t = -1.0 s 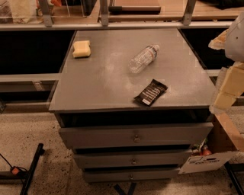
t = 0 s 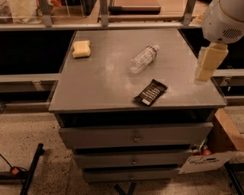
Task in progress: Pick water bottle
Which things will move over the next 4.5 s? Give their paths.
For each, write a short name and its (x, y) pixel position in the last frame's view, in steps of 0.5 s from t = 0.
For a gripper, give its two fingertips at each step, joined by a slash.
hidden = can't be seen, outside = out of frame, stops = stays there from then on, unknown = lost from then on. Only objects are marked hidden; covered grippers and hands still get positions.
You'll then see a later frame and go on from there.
clear plastic water bottle: (144, 59) (144, 59) (144, 59) (144, 59) (144, 59) (144, 59) (144, 59) (144, 59) (143, 58) (139, 57)
robot gripper: (191, 24)/(200, 83) (186, 24)/(196, 82) (172, 26)/(186, 80) (159, 26)/(182, 76) (153, 26)/(179, 75) (146, 31)/(175, 74) (134, 38)/(170, 68) (130, 42)/(161, 66) (132, 51)/(148, 65) (130, 53)/(144, 65)

